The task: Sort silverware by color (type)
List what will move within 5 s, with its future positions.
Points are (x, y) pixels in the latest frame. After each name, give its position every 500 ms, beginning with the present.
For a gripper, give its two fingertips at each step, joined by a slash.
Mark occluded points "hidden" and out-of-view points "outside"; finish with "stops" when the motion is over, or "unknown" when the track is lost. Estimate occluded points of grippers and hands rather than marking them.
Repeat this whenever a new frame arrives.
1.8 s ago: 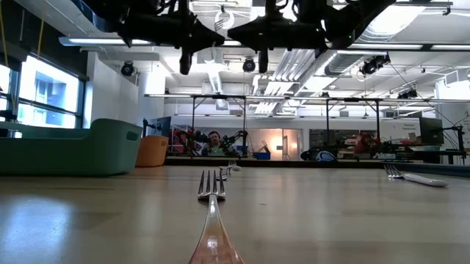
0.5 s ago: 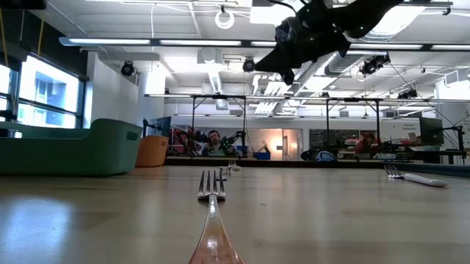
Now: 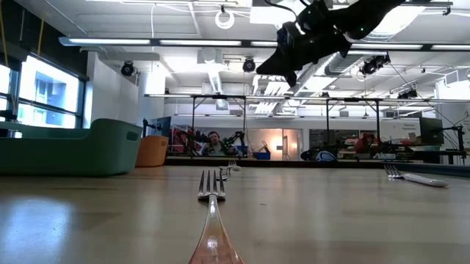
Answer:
white-handled fork: (416, 177) (416, 177) (416, 177) (416, 177) (416, 177) (416, 177) (416, 177) (416, 177) (380, 176) (291, 119) (242, 36)
robot's left gripper: outside outside outside outside outside (179, 23)/(179, 23) (180, 47)/(180, 47) (179, 58)/(179, 58) (186, 62)/(186, 62) (196, 61)/(197, 59) (206, 40)/(205, 31)
robot's right gripper: (256, 71)/(256, 71) (256, 72)/(256, 72) (256, 73)/(256, 73) (256, 74)/(256, 74) (251, 74)/(251, 74) (263, 94)/(264, 96) (367, 127)/(383, 128) (402, 171)/(418, 171) (385, 180)/(386, 180) (282, 118)/(282, 118) (236, 23)/(236, 23)

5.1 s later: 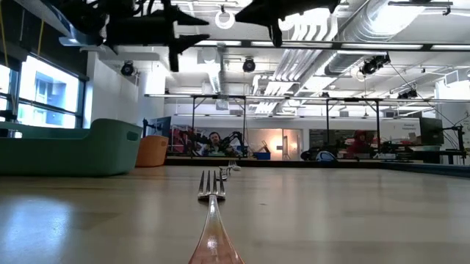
white-handled fork: (235, 19) (240, 141) (241, 166) (241, 166) (242, 166) (242, 166) (242, 166) (242, 166) (242, 166) (242, 166) (246, 166)
white-handled fork: (234, 166) (231, 166) (228, 166) (225, 166) stops
robot's left gripper: (210, 35)/(210, 24) (225, 19)/(225, 15) (220, 70)/(220, 68) (224, 130)/(232, 124) (218, 157)/(227, 154) (215, 167)/(225, 164) (210, 164)/(217, 163) (212, 169)/(223, 167) (221, 167)/(234, 163) (208, 175)/(218, 174) (203, 179)/(211, 178)
robot's right gripper: (235, 19)/(235, 19) (238, 26)/(238, 26) (254, 57)/(254, 57) (293, 46)/(293, 46) (313, 29)/(313, 29) (317, 29)/(317, 29) (320, 30)/(320, 30) (320, 30)/(320, 30) (320, 30)/(320, 30) (321, 29)/(321, 29) (318, 26)/(318, 26)

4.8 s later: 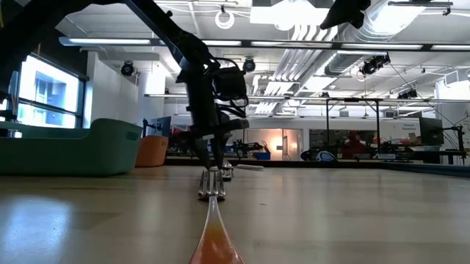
white-handled fork: (242, 166) (253, 166) (258, 166) stops
white-handled fork: (220, 166) (225, 165) (228, 165) (252, 163) (283, 171) stops
robot's left gripper: (204, 174)/(213, 173) (208, 178)/(209, 178) (205, 164)/(205, 163) (227, 157)/(227, 156) (248, 145)/(248, 145) (267, 134)/(267, 133) (276, 145)/(282, 140) (283, 149)/(290, 144) (289, 158)/(297, 154) (287, 168)/(294, 165) (283, 179)/(288, 178)
robot's right gripper: (321, 28)/(321, 28) (316, 24)/(316, 24) (312, 45)/(312, 45) (309, 107)/(309, 107) (308, 105)/(311, 114) (308, 116)/(310, 121) (316, 81)/(316, 82) (321, 67)/(321, 67) stops

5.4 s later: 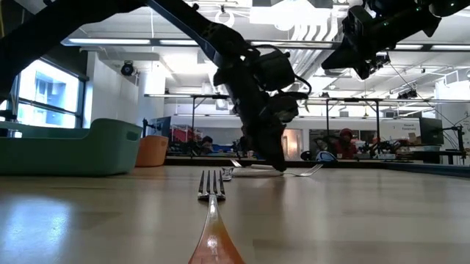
white-handled fork: (276, 173) (260, 173) (264, 174) (267, 174) (269, 175) (268, 174) (267, 173) (266, 173) (253, 161) (244, 152) (244, 139)
silver metal fork: (227, 175) (207, 175) stops
robot's left gripper: (276, 175)/(276, 175) (263, 170)/(263, 170) (268, 169)/(271, 167) (282, 179)/(288, 176) (284, 179)/(288, 178) (280, 181)/(285, 179) (269, 189)/(272, 190) (277, 177)/(277, 177) (257, 162)/(257, 162) (253, 150)/(253, 150) (264, 144)/(264, 144)

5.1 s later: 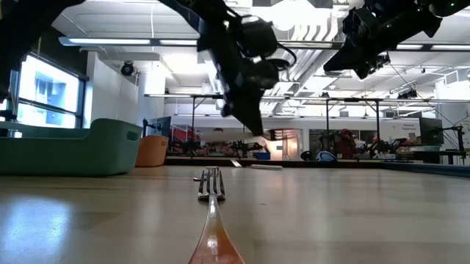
white-handled fork: (243, 136) (177, 130) (110, 124) (100, 144) hidden hidden hidden hidden hidden hidden hidden
silver metal fork: (207, 175) (207, 175) (207, 175) (207, 175) (207, 175) (207, 175) (207, 175) (207, 175) (209, 175) (210, 164) (213, 123)
robot's left gripper: (259, 135)/(259, 135) (195, 120)/(195, 120) (123, 127)/(123, 127) (108, 155)/(108, 155) (114, 134)/(116, 131) (167, 102)/(170, 99) (206, 133)/(220, 128) (204, 161)/(219, 160) (205, 174)/(215, 174) (221, 164)/(222, 164) (219, 122)/(219, 122)
robot's right gripper: (324, 69)/(324, 69) (323, 71)/(323, 71) (319, 76)/(319, 76) (316, 72)/(316, 72) (313, 67)/(313, 67) (309, 59)/(309, 59) stops

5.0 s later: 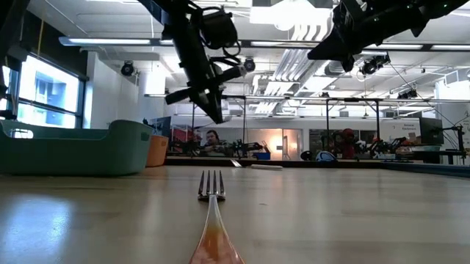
silver metal fork: (213, 123) (206, 124) (171, 122) (145, 130) hidden hidden hidden hidden hidden hidden hidden
robot's left gripper: (219, 122)/(219, 122) (210, 123)/(210, 123) (178, 117)/(178, 117) (153, 126)/(153, 126) (136, 134)/(136, 134) (134, 135)/(136, 133) (143, 130)/(145, 128) (166, 100)/(166, 100) (165, 106)/(165, 106) (160, 97)/(160, 97) (159, 92)/(159, 92)
robot's right gripper: (307, 57)/(307, 57) (307, 56)/(307, 56) (307, 59)/(307, 59) (308, 61)/(308, 61) (309, 64)/(309, 64) (310, 64)/(310, 64) (309, 64)/(309, 64) (309, 63)/(309, 63) (273, 60)/(273, 60) (262, 108)/(263, 108) (270, 140)/(271, 140)

